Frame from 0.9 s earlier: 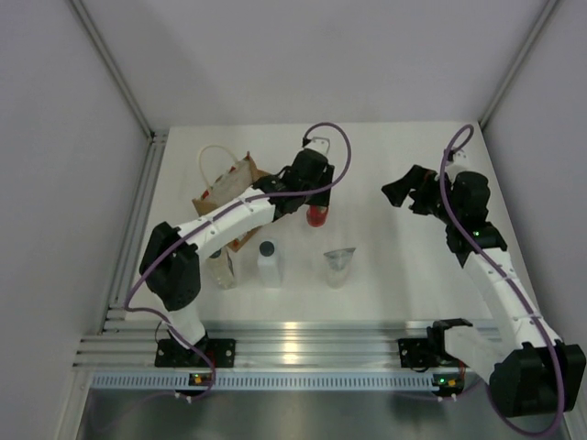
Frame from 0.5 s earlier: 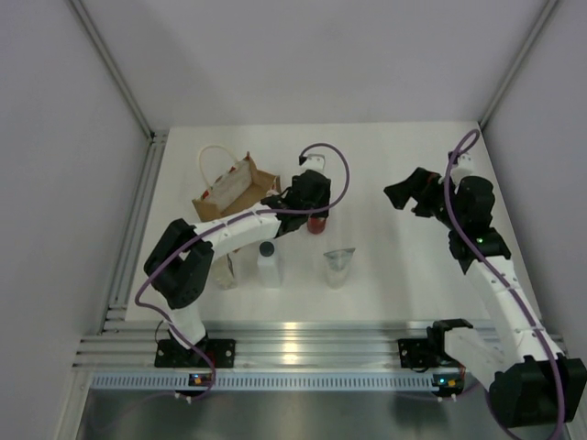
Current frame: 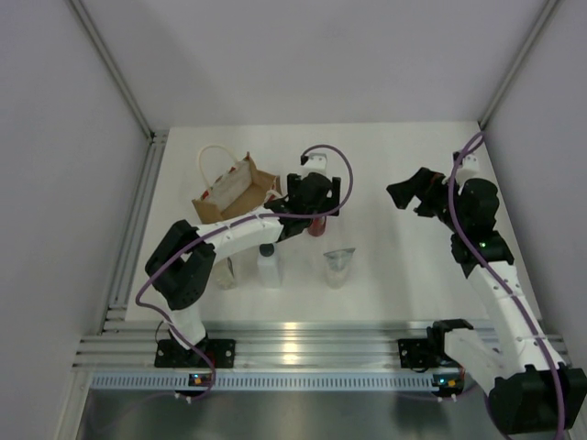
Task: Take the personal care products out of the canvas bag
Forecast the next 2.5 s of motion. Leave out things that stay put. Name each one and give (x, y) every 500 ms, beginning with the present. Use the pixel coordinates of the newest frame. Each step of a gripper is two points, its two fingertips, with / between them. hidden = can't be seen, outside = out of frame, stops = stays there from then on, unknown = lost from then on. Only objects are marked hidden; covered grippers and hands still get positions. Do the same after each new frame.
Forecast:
left gripper: (293, 201)/(335, 203) (288, 187)/(334, 190) (245, 167)/(301, 162) (172, 199)/(232, 185) (138, 241)/(198, 221) (128, 257)/(190, 235)
right gripper: (395, 198)/(419, 212) (395, 198)/(419, 212) (409, 201)/(431, 212) (421, 216)/(441, 226) (426, 232)/(445, 242) (428, 239)/(448, 249)

